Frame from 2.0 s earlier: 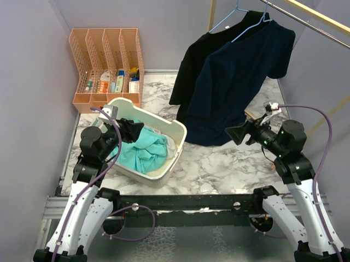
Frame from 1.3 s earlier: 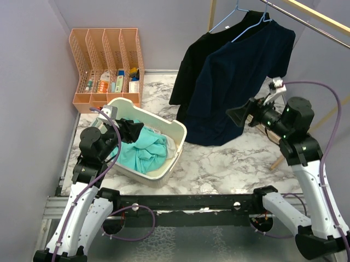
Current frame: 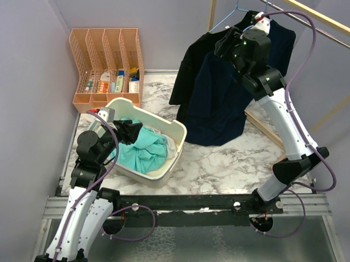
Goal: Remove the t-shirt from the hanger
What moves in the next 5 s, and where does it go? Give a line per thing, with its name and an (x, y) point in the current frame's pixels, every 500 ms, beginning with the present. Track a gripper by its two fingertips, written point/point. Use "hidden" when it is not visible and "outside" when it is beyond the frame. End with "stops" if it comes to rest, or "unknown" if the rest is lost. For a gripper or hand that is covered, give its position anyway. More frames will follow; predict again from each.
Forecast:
navy t-shirt: (233, 81) (242, 88) (238, 101) (238, 103) (246, 98) (253, 95) (255, 100) (238, 122) (232, 135) (229, 145) (229, 146)
blue wire hanger: (258, 36) (265, 37) (265, 39) (270, 39) (282, 36) (285, 40) (280, 57) (230, 88) (219, 111) (210, 128) (212, 129)
robot's left gripper: (134, 120)/(142, 122) (133, 120)/(142, 122) (134, 120)/(142, 122) (134, 120)/(142, 122) (133, 120)/(142, 122) (133, 119)/(144, 123) (137, 119)/(150, 126) (152, 96)/(160, 113) (201, 95)/(197, 115) (217, 113)/(213, 128) (215, 120)/(212, 130)
robot's right gripper: (219, 42)/(230, 47) (237, 54)/(245, 59) (256, 66)/(268, 72) (263, 67)/(264, 67) (278, 56)/(279, 57) (278, 66)/(278, 66) (283, 79)/(283, 79) (251, 118)/(251, 118) (242, 144)/(242, 144) (239, 150)/(240, 150) (243, 152)/(243, 152)

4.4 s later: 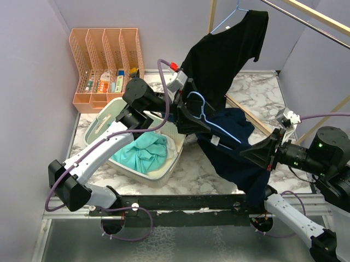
navy t-shirt: (229, 145) (229, 146) (229, 148) (229, 148) (228, 147) (226, 147) (224, 145) (222, 141) (223, 140) (226, 140) (221, 141)
blue wire hanger: (209, 128) (212, 129) (214, 130) (214, 130) (214, 130) (214, 130) (211, 124) (207, 115) (211, 109) (219, 103) (229, 103)
robot's left gripper: (216, 111)/(211, 128) (215, 120)/(212, 130) (217, 121)/(214, 126) (218, 120)/(214, 127) (216, 111)/(212, 127) (214, 120)/(214, 120) (206, 107)/(206, 107) (202, 103)/(202, 103) (199, 103)/(199, 103) (198, 97)/(198, 97) (223, 85)/(223, 85)
robot's right gripper: (240, 149)/(240, 149) (243, 152)/(243, 152) (244, 154)/(245, 153) (245, 154)/(245, 153) (245, 153)/(245, 153) (246, 153)/(246, 153) (254, 157)/(263, 147) (255, 147)/(256, 147) (282, 144)/(282, 144) (287, 149)/(287, 149) (286, 146)/(294, 149)

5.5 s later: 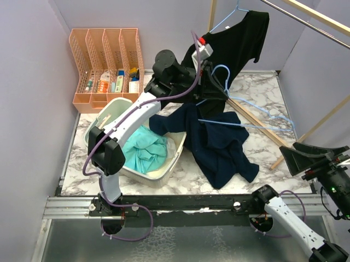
blue wire hanger: (239, 108) (233, 134) (230, 135) (232, 139) (264, 131) (279, 115) (302, 88) (310, 72) (304, 69) (308, 67) (311, 69)
robot's left gripper: (229, 96)/(229, 96) (227, 123)/(227, 123) (224, 123)/(224, 123) (226, 119)/(225, 126) (218, 92)/(224, 109) (200, 97)/(209, 112) (185, 107)/(196, 123) (185, 109)/(196, 124) (186, 109)/(196, 124) (193, 109)/(204, 123) (202, 117)/(212, 127)
robot's right gripper: (282, 143)/(293, 140) (239, 135)/(248, 130) (247, 138)/(249, 137) (249, 143)/(249, 143) (281, 140)/(281, 140) (292, 126)/(292, 126) (308, 98)/(308, 98) (319, 84)/(319, 84) (299, 79)/(299, 79) (299, 92)/(319, 102) (277, 131)/(294, 128)

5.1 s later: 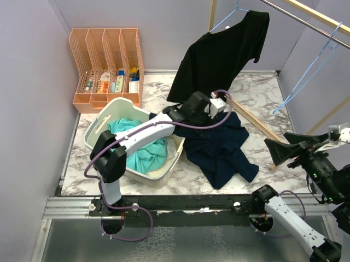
navy t-shirt: (213, 145) (215, 146) (215, 146) (212, 144) (201, 109) (164, 107) (152, 123) (148, 131) (143, 140) (146, 144) (146, 147)
blue wire hanger: (311, 70) (306, 65) (310, 66) (311, 68) (307, 65) (311, 68) (311, 68) (309, 66) (307, 64) (310, 67) (312, 69)
robot's left gripper: (206, 127)/(208, 130) (232, 147)/(232, 147) (223, 142)/(233, 157) (223, 150)/(223, 150) (206, 97)/(207, 98) (153, 81)/(154, 81) (134, 111)/(135, 111) (111, 118)/(113, 118) (137, 123)/(138, 123) (143, 142)/(147, 143) (142, 133)/(161, 136)
robot's right gripper: (267, 136)/(284, 131) (258, 143)/(273, 135) (260, 154)/(273, 140) (261, 155)/(273, 141) (253, 152)/(264, 138) (238, 147)/(247, 134) (230, 143)/(238, 131) (228, 142)/(236, 131) (224, 141)/(232, 130) (223, 142)/(231, 132) (219, 141)/(227, 132)

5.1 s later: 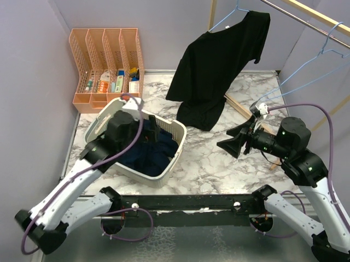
black t-shirt: (215, 68) (215, 68) (215, 68) (215, 68) (221, 72) (223, 76) (222, 80) (222, 84) (225, 84) (226, 79) (232, 99)
blue wire hanger: (312, 69) (311, 67) (308, 65) (311, 68) (308, 66) (307, 65) (309, 66) (311, 67) (307, 64) (309, 65) (312, 68)
blue wire hanger: (232, 25) (232, 25) (232, 25) (232, 25) (234, 25) (238, 26) (242, 28) (246, 30) (251, 29) (247, 27) (243, 58)
robot's left gripper: (139, 125)/(159, 128) (118, 119)/(140, 122) (117, 126)/(138, 129) (115, 126)/(136, 129) (115, 127)/(136, 129) (115, 127)/(136, 129) (116, 127)/(137, 129) (117, 127)/(138, 130) (115, 127)/(136, 130) (115, 127)/(136, 131) (142, 124)/(159, 135)
robot's right gripper: (218, 141)/(225, 132) (197, 108)/(204, 101) (188, 40)/(205, 43) (194, 36)/(209, 43) (203, 46)/(211, 49) (225, 49)/(226, 49) (232, 47)/(232, 47) (239, 52)/(239, 52) (248, 53)/(248, 53) (247, 50)/(247, 50) (258, 89)/(258, 89)

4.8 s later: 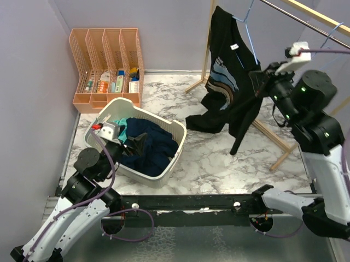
black t-shirt: (230, 82) (230, 116) (228, 144) (227, 150) (227, 150) (226, 150) (225, 146) (225, 142) (216, 141) (200, 150) (200, 151)
blue wire hanger: (307, 64) (312, 68) (312, 69) (312, 69) (312, 69) (308, 66) (308, 66) (311, 68) (308, 65) (312, 69) (309, 66)
blue wire hanger: (242, 40) (235, 83) (222, 124) (220, 132) (220, 131) (220, 130) (217, 118) (220, 103) (227, 97) (231, 124) (231, 133)
robot's left gripper: (127, 125)/(147, 133) (162, 105)/(176, 123) (195, 90)/(202, 112) (213, 101)/(207, 121) (225, 119)/(220, 128) (224, 123)/(224, 123) (218, 108)/(218, 108) (204, 93)/(204, 93) (212, 88)/(212, 88) (230, 113)/(230, 113) (228, 123)/(228, 123)
robot's right gripper: (251, 71)/(251, 71) (259, 124)/(259, 124) (248, 154)/(248, 154) (248, 155)/(248, 155) (249, 154)/(249, 154) (247, 159)/(253, 151) (260, 156)/(261, 156) (281, 148)/(281, 148) (273, 147)/(280, 147) (273, 141)/(281, 136) (251, 138)/(259, 133)

